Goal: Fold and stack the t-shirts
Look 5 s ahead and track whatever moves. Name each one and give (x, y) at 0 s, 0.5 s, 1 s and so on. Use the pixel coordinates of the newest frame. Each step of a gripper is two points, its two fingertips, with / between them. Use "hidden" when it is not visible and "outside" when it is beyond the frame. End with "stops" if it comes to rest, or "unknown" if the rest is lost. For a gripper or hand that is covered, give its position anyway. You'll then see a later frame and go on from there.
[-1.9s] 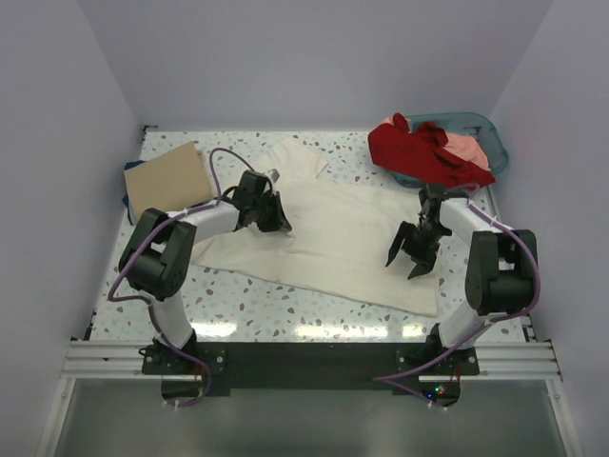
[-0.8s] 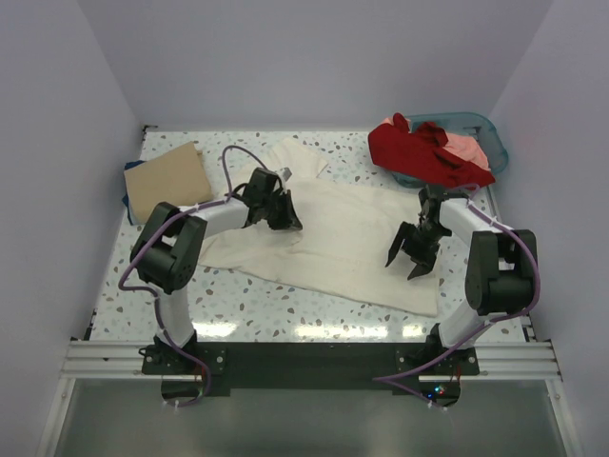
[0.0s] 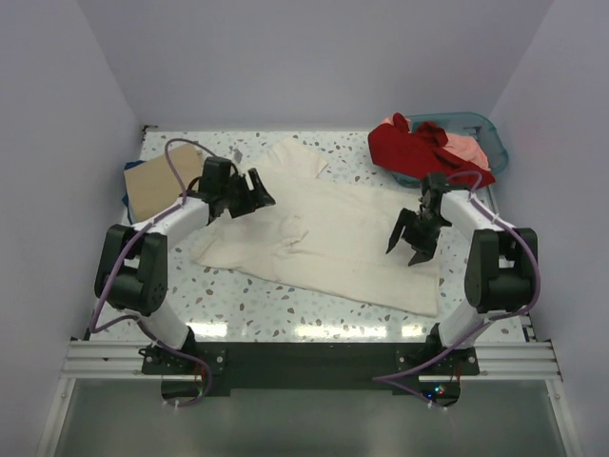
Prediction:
cream t-shirt: (325, 237) (323, 242) (320, 252) (319, 259) (319, 261) (318, 266) (316, 274) stops
robot's left gripper: (256, 209)/(275, 202) (247, 241)/(267, 233) (241, 260)/(261, 249) (237, 267)/(257, 255) (244, 249)/(265, 238) (242, 257)/(263, 247) (234, 275)/(255, 264) (233, 258)/(255, 246) (232, 243)/(254, 232) (230, 241)/(253, 229) (230, 234)/(254, 223)
robot's right gripper: (387, 252)/(408, 264) (385, 262)/(406, 273) (386, 272)/(407, 283) (389, 274)/(410, 285) (382, 254)/(404, 263) (384, 269)/(405, 277) (384, 274)/(406, 283) (398, 235)/(420, 242) (420, 214)/(433, 219) (426, 218)/(436, 223) (424, 220)/(429, 222)

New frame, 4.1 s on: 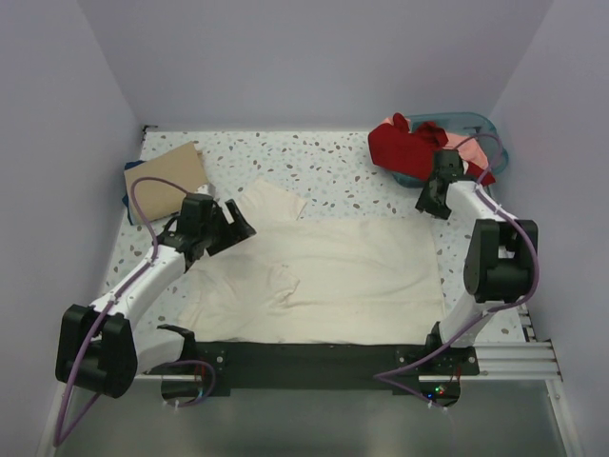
cream t-shirt: (316, 274) (316, 274) (316, 274) (316, 274) (316, 274) (316, 274) (316, 274) (316, 273) (316, 265) (317, 253) (317, 257)
robot's left gripper: (231, 243)/(254, 231) (230, 241)/(253, 229) (232, 223)/(255, 213) (247, 173)/(263, 170) (248, 183)/(262, 182) (254, 175)/(262, 175) (255, 178)/(261, 179) (260, 178)/(260, 178) (268, 167)/(268, 167) (272, 150)/(272, 150) (257, 172)/(257, 172)
robot's right gripper: (424, 211)/(436, 216) (424, 218)/(435, 223) (425, 219)/(427, 220) (425, 221)/(425, 221) (425, 225)/(426, 225) (425, 225)/(425, 225) (425, 225)/(425, 225) (426, 227)/(426, 227) (427, 213)/(428, 213) (429, 198)/(429, 199) (434, 209)/(434, 209)

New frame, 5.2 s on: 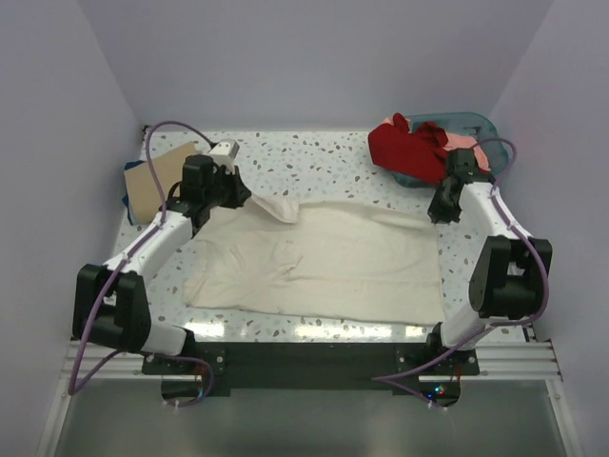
cream t-shirt: (318, 261) (317, 266) (317, 272) stops
robot's left gripper: (250, 192)/(250, 192) (240, 204)/(240, 204) (231, 217)/(231, 217) (231, 246)/(231, 246) (231, 258)/(231, 258) (227, 260)/(227, 260) (227, 253)/(227, 253) (227, 252)/(227, 252) (227, 253)/(227, 253) (228, 257)/(228, 257) (230, 264)/(230, 264)
robot's right gripper: (435, 221)/(435, 221) (438, 235)/(438, 235) (439, 252)/(439, 252) (441, 264)/(441, 264) (429, 255)/(450, 263) (347, 248)/(363, 248) (263, 268)/(275, 263) (267, 279)/(279, 273) (269, 287)/(279, 282) (276, 286)/(278, 285) (279, 283)/(280, 283)

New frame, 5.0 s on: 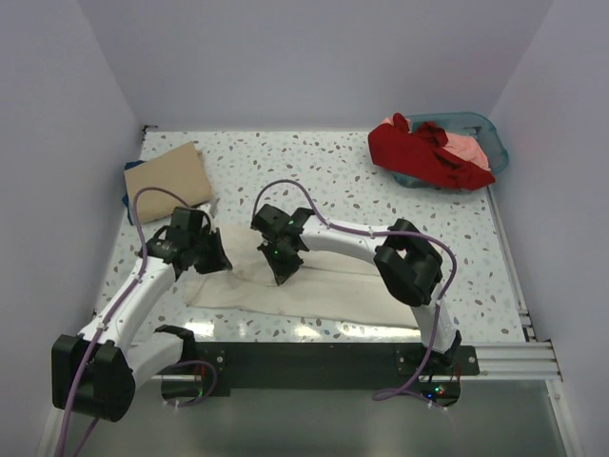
cream t-shirt: (317, 274) (317, 274) (317, 274) (317, 274) (317, 274) (317, 274) (316, 272) (317, 271) (317, 271) (320, 263) (324, 252)
robot's left gripper: (231, 266)/(231, 266) (237, 286)/(237, 286) (233, 295)/(246, 291) (211, 241)/(231, 235) (206, 231)/(216, 227) (215, 230)/(220, 228) (212, 224)/(217, 223) (206, 224)/(213, 222) (238, 215)/(248, 212) (260, 237)/(268, 233) (277, 197)/(285, 194)
robot's right gripper: (279, 283)/(280, 282) (288, 287)/(288, 286) (296, 289)/(297, 289) (300, 286)/(318, 276) (355, 253)/(376, 252) (388, 255)/(408, 257) (400, 264)/(421, 268) (402, 264)/(423, 269) (407, 246)/(427, 251) (395, 261)/(414, 266) (387, 268)/(407, 273)

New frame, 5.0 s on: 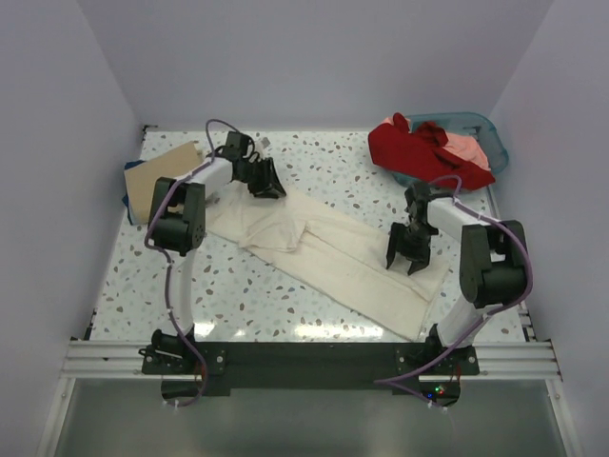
cream t-shirt: (324, 252) (325, 250) (326, 248) (327, 245) (327, 243) (327, 241) (327, 242) (323, 238) (315, 231) stops
robot's left gripper: (278, 197)/(285, 194) (292, 180)/(301, 178) (285, 178)/(296, 176) (278, 210)/(288, 206) (289, 191)/(298, 188) (294, 182)/(305, 180) (285, 190)/(297, 187) (290, 185)/(301, 183) (300, 175)/(309, 174) (296, 159)/(307, 157) (263, 211)/(278, 210)
robot's right gripper: (387, 268)/(407, 273) (372, 281)/(392, 285) (382, 285)/(398, 286) (382, 295)/(395, 297) (359, 306)/(374, 306) (344, 287)/(364, 284) (356, 303)/(368, 300) (343, 309)/(354, 307) (313, 310)/(327, 308) (331, 314)/(350, 309) (343, 323)/(355, 320)

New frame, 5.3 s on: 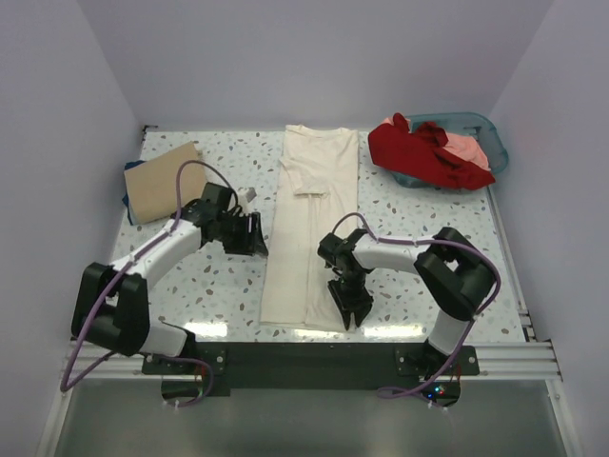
cream t-shirt: (313, 228) (313, 228) (313, 228) (313, 228) (313, 228) (313, 228) (315, 220) (317, 211) (316, 203) (316, 195) (317, 190)
robot's left gripper: (253, 253)/(268, 253) (255, 298)/(269, 298) (252, 316)/(266, 315) (253, 317)/(265, 316) (260, 319)/(266, 318) (264, 318)/(264, 318) (270, 289)/(270, 289) (277, 268)/(277, 268) (274, 242)/(274, 242) (277, 209)/(277, 209) (281, 188)/(281, 188)
robot's right gripper: (347, 328)/(356, 325) (351, 333)/(355, 332) (351, 333)/(355, 332) (351, 333)/(355, 332) (351, 333)/(355, 332) (354, 331)/(354, 331) (354, 310)/(354, 310) (361, 281)/(361, 281) (359, 258)/(360, 258) (359, 228)/(360, 228) (361, 211)/(361, 211)

